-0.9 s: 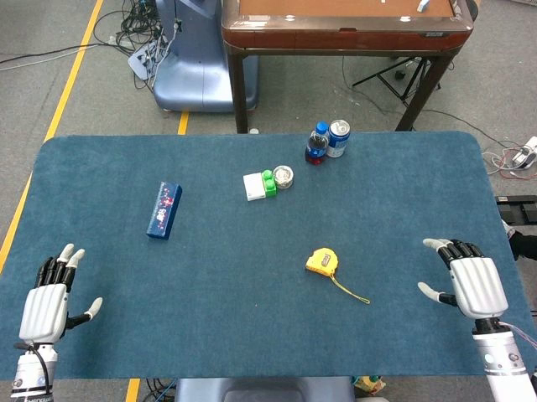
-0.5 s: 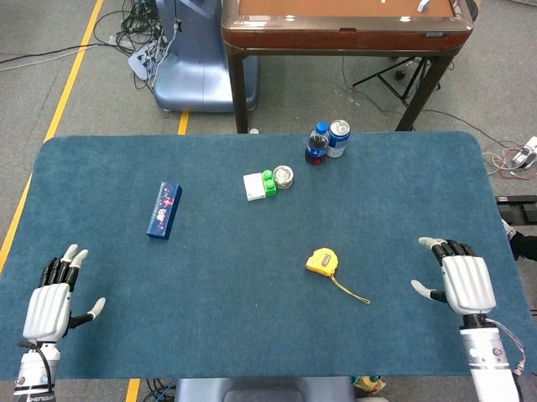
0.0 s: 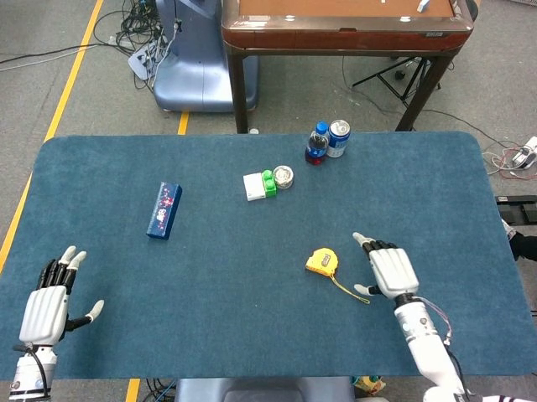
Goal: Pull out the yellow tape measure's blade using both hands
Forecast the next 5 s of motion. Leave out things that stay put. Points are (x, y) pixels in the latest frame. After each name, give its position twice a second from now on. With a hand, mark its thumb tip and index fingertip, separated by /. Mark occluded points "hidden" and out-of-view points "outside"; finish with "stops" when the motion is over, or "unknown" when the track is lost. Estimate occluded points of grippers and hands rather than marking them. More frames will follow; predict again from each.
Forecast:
yellow tape measure: (323, 262) (323, 262) (324, 262) (323, 261) (317, 260) (293, 250) (265, 240) (248, 235) (237, 234) (232, 234) (228, 234)
left robot hand: (102, 301)/(85, 252) (99, 304)/(80, 255) (97, 306)/(77, 258) (96, 307)/(76, 259) (99, 304)/(80, 255) (123, 277)/(111, 227) (158, 258)/(151, 209) (182, 247)/(172, 198) (201, 242)/(188, 195) (209, 240)/(196, 194) (212, 238)/(199, 193)
right robot hand: (355, 286)/(353, 234) (321, 280)/(315, 231) (323, 277)/(317, 231) (323, 274)/(317, 236) (317, 273)/(311, 243) (293, 263)/(286, 233) (266, 253)/(259, 221) (249, 250)/(243, 216) (237, 247)/(234, 215) (231, 247)/(230, 215) (227, 247)/(226, 216)

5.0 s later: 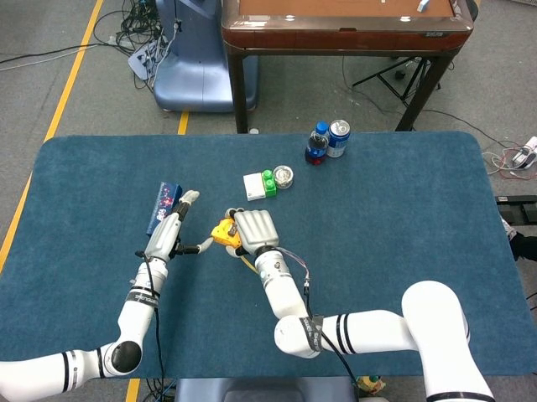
yellow tape measure: (228, 234) (226, 234) (226, 234) (227, 234) (229, 234) (231, 233) (232, 232) (233, 232) (237, 233) (251, 238) (271, 246)
left robot hand: (212, 238)/(199, 193) (213, 239)/(199, 193) (210, 237)/(195, 193) (204, 232)/(186, 189) (195, 228)/(184, 193) (187, 224)/(184, 203) (185, 223)/(185, 215) (185, 222)/(185, 219) (183, 224)/(183, 221) (173, 228)/(174, 225) (167, 235)/(167, 232)
right robot hand: (227, 247)/(226, 216) (224, 248)/(224, 217) (225, 248)/(225, 217) (227, 247)/(226, 216) (229, 246)/(228, 216) (230, 245)/(229, 215) (231, 245)/(231, 214) (233, 245)/(232, 214) (236, 246)/(235, 215) (251, 251)/(247, 221) (272, 260)/(265, 228)

